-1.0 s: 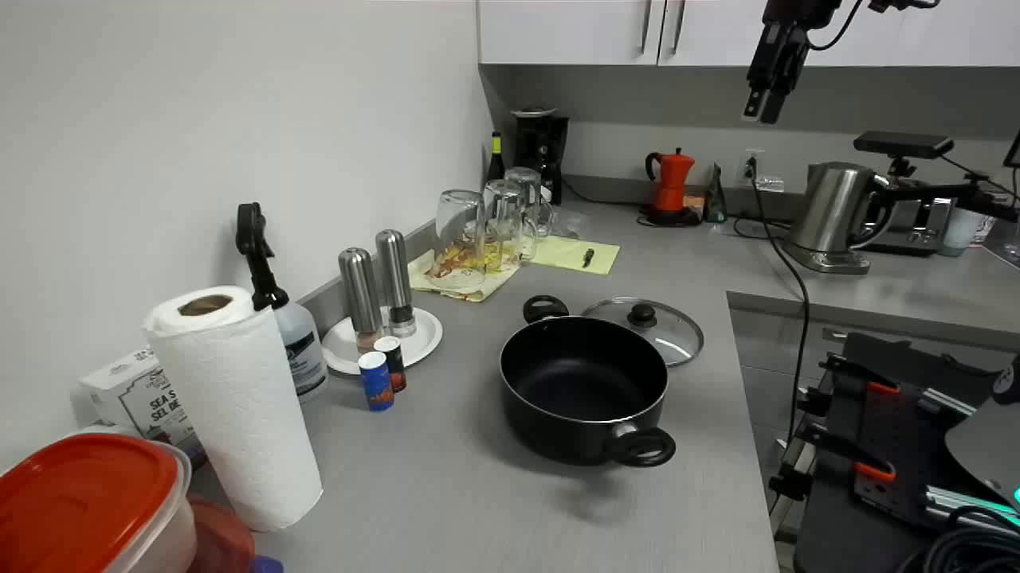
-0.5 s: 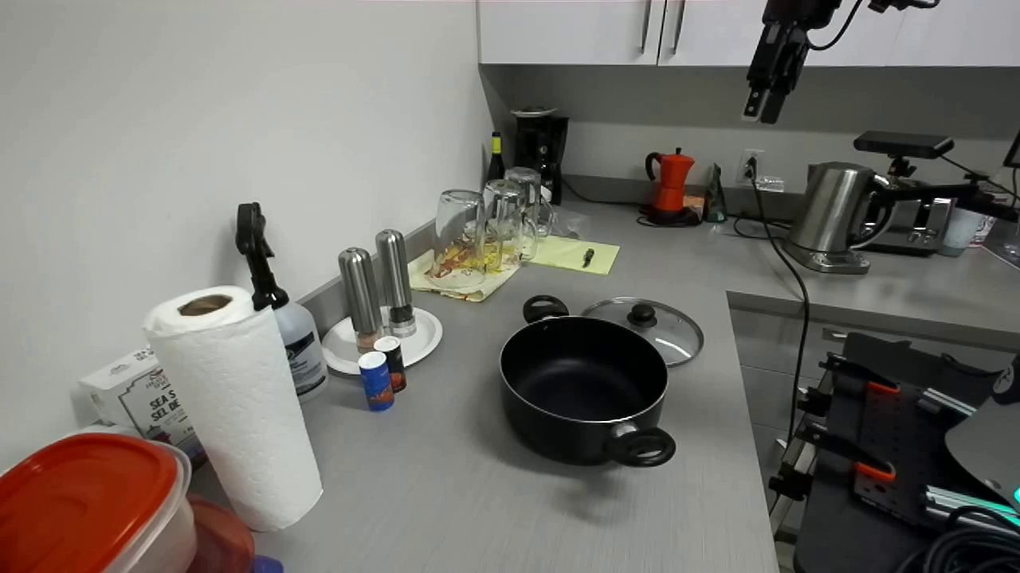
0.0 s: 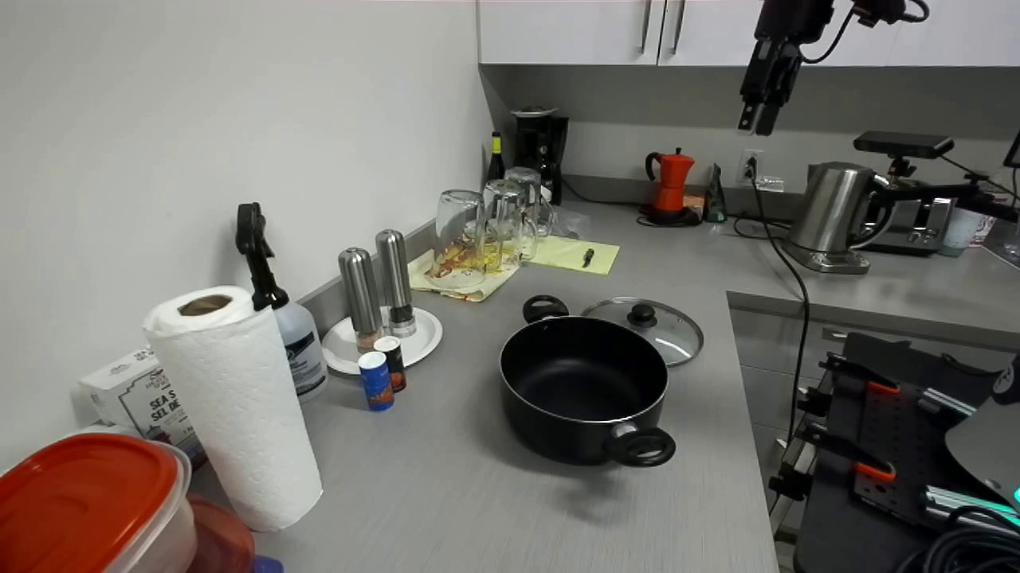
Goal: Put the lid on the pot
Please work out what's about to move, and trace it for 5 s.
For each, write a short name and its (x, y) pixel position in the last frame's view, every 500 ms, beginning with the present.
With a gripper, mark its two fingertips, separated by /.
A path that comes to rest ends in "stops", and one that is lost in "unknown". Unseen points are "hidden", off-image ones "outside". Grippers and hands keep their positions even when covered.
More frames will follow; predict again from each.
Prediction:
glass lid with black knob: (641, 333) (641, 333) (641, 333) (641, 333) (641, 333) (641, 333) (641, 333) (643, 321) (644, 296) (658, 255) (649, 255)
gripper: (762, 134)/(743, 136) (726, 190)/(703, 196) (698, 243)/(673, 254) (681, 274)/(655, 286) (665, 290)/(639, 303) (657, 300)/(631, 313) (650, 308)/(632, 317) (648, 310)/(634, 317) (650, 277)/(635, 284) (664, 230)/(650, 238) (651, 226)/(639, 237)

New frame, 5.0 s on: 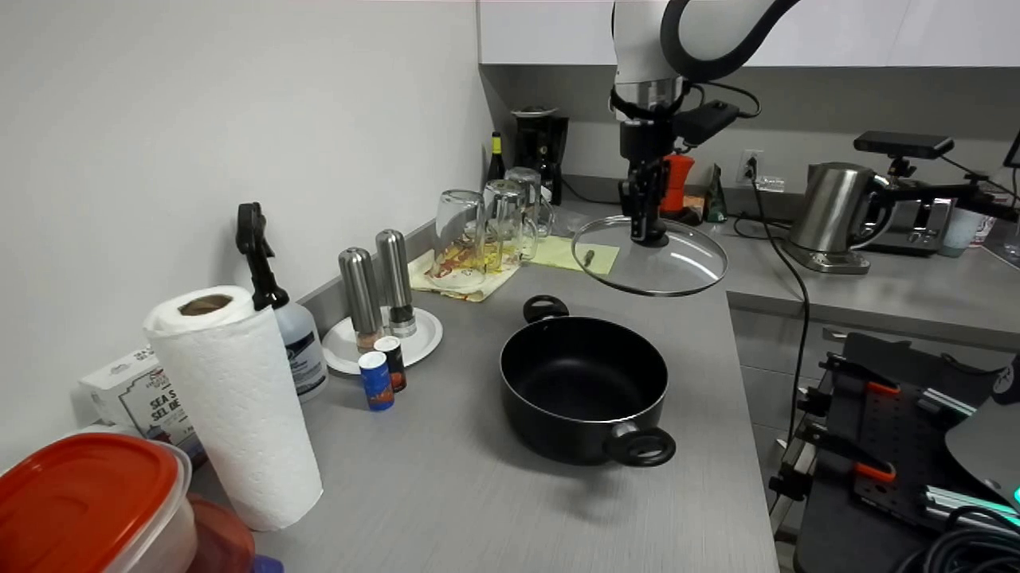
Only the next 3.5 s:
glass lid with black knob: (649, 255) (637, 288) (616, 322) (604, 337) (593, 349) (582, 361) stops
gripper: (651, 226)/(639, 237) (634, 254)/(625, 267) (614, 287)/(607, 303) (591, 309)/(585, 327) (578, 321)/(572, 340) stops

